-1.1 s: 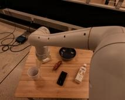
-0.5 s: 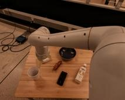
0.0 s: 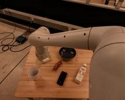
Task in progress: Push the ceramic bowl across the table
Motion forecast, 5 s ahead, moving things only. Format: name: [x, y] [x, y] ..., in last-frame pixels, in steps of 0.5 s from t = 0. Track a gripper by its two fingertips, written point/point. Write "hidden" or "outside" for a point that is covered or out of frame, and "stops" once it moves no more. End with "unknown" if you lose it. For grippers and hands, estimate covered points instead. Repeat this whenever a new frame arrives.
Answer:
dark ceramic bowl: [68, 53] [68, 53] [68, 53] [68, 53] [68, 53] [68, 53] [68, 53] [68, 54] [66, 55] [63, 56] [60, 57]
red wrapped snack bar: [57, 66] [57, 66] [57, 66] [57, 66] [57, 66] [57, 66] [57, 66] [57, 66] [57, 66] [56, 68] [54, 70]
robot's right gripper: [39, 68]/[50, 60] [39, 68]/[50, 60] [39, 68]/[50, 60] [40, 68]/[50, 60] [48, 65]/[57, 57] [55, 62]/[62, 56] [56, 62]/[63, 56] [55, 63]/[62, 57] [52, 65]/[60, 60] [49, 65]/[57, 61] [45, 67]/[53, 63]

